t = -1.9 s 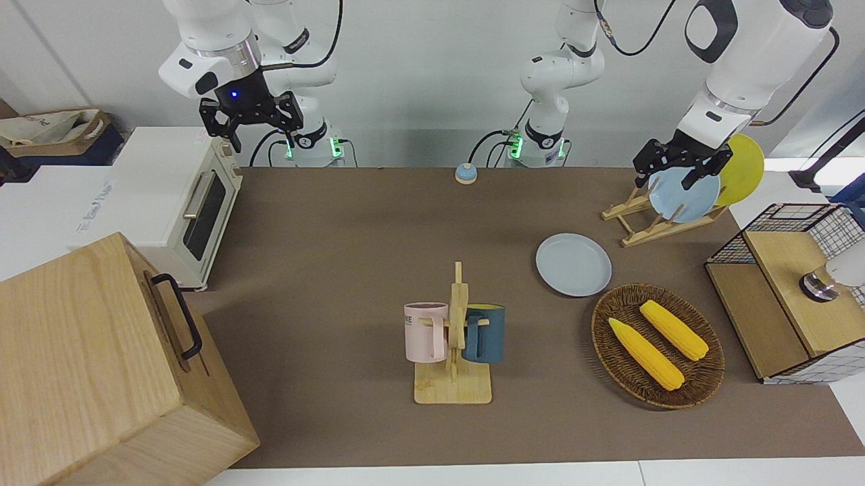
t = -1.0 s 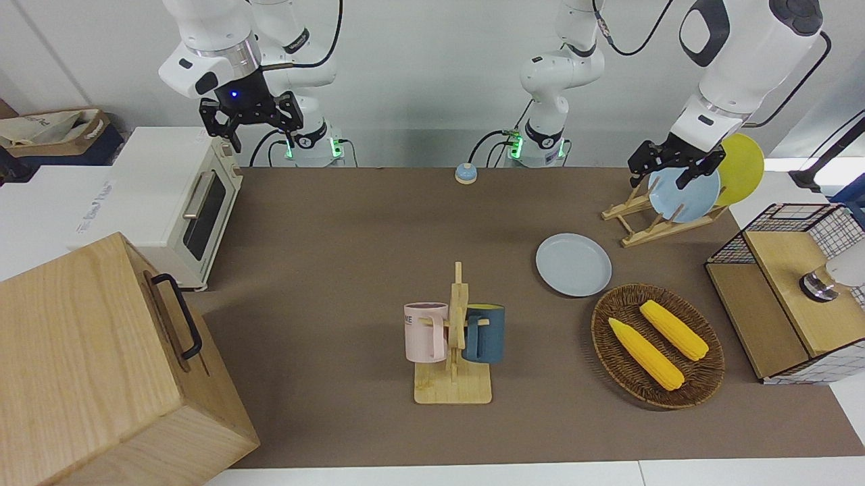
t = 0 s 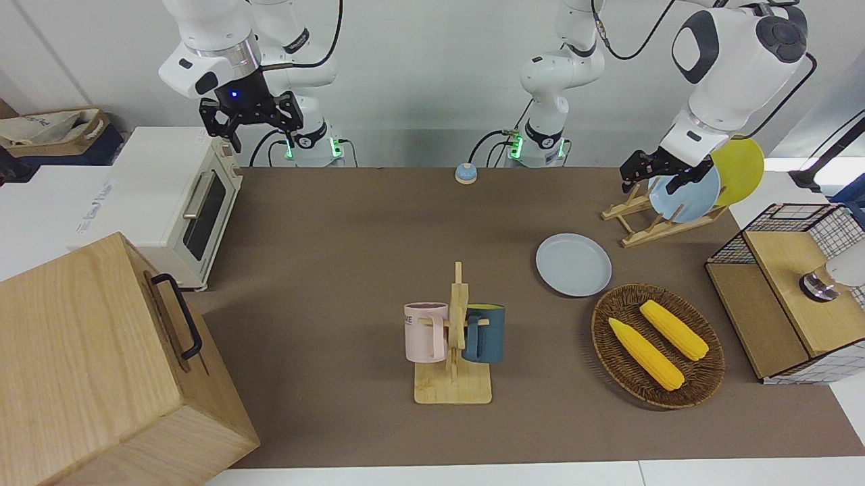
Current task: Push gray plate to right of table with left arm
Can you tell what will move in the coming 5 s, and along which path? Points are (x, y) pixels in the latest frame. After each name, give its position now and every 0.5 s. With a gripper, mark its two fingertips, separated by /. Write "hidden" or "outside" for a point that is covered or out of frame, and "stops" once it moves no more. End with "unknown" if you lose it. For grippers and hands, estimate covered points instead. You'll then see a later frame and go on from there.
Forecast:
gray plate: (573, 265) (573, 265) (573, 265) (573, 265) (573, 265) (573, 265) (574, 265) (575, 265) (573, 264) (565, 263) (543, 262)
robot's left gripper: (626, 190)/(667, 191) (616, 208)/(655, 208) (605, 226)/(643, 226) (597, 240)/(632, 240) (595, 245)/(630, 244) (589, 249)/(622, 248) (586, 251)/(618, 250) (584, 255)/(613, 254) (597, 257)/(603, 257) (597, 258)/(599, 258) (573, 259)/(574, 259)

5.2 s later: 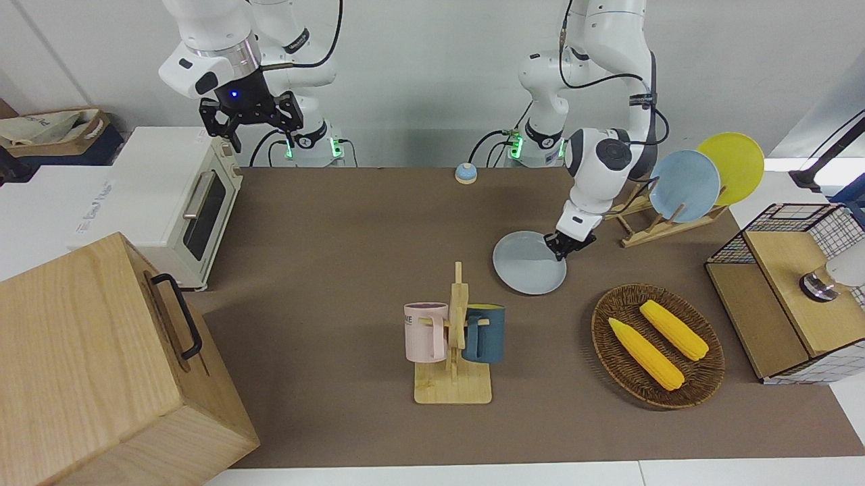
gray plate: (530, 262) (498, 259) (455, 256) (411, 252) (374, 248) stops
robot's left gripper: (558, 258)/(559, 258) (528, 254)/(529, 253) (491, 248)/(492, 247) (437, 243)/(438, 242) (406, 240)/(407, 239) (401, 242)/(413, 238) (395, 243)/(426, 233) (432, 237)/(469, 227) (508, 218)/(551, 211) (574, 191)/(619, 189) (588, 154)/(632, 155)

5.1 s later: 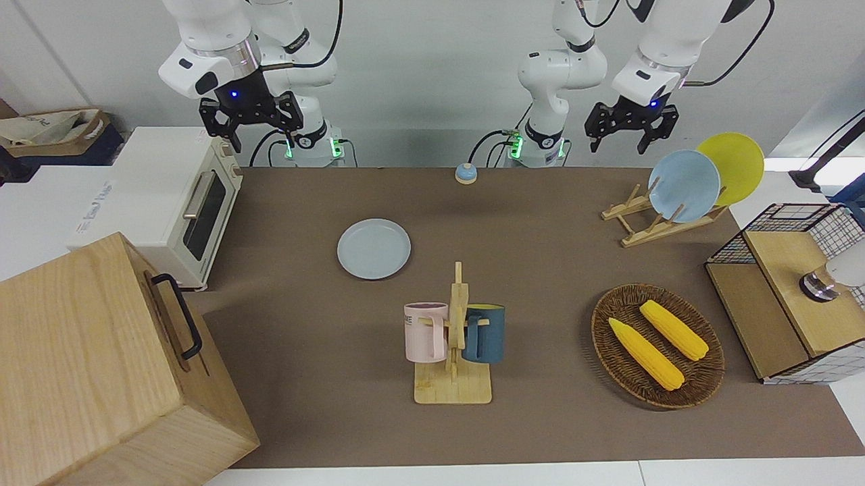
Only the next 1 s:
robot's left gripper: (594, 150)/(638, 151) (590, 148)/(630, 144) (593, 168)/(633, 163)

